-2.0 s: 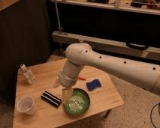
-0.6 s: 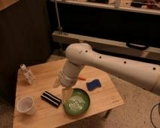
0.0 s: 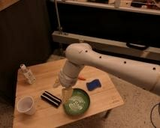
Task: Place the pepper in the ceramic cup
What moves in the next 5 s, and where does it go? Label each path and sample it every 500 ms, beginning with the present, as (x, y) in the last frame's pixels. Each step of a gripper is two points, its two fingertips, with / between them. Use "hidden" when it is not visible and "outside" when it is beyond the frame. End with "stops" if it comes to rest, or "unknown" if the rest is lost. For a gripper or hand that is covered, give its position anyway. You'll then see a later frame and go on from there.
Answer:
robot's right gripper: (63, 103)/(54, 88) (65, 96)/(58, 81) (74, 77)/(71, 63) (77, 67)/(79, 52) (77, 66)/(79, 52) (78, 73)/(79, 61) (76, 79)/(78, 68) (75, 81)/(77, 70) (74, 80)/(77, 69) (72, 80)/(75, 69) (70, 78)/(71, 68)

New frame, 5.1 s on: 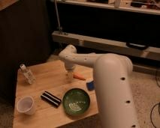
orange toy carrot: (77, 76) (77, 76) (77, 76) (75, 76) (72, 75) (69, 74) (58, 76) (46, 81) (35, 87) (27, 92) (23, 96)
robot's right gripper: (70, 78)/(70, 68) (72, 79)/(73, 68) (74, 79)/(76, 69) (75, 79)/(76, 73) (74, 75)/(74, 74) (67, 74)/(68, 74) (57, 76)/(57, 76) (44, 80)/(44, 79) (33, 89)/(33, 88) (26, 94)/(26, 93) (22, 96)/(21, 95)

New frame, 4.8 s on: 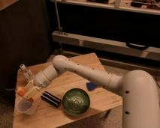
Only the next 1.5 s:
orange toy carrot: (24, 94) (20, 97) (20, 99) (20, 101)
robot's right gripper: (23, 95)/(23, 94) (19, 98)/(19, 97) (17, 103)/(17, 97) (20, 109)/(18, 93)

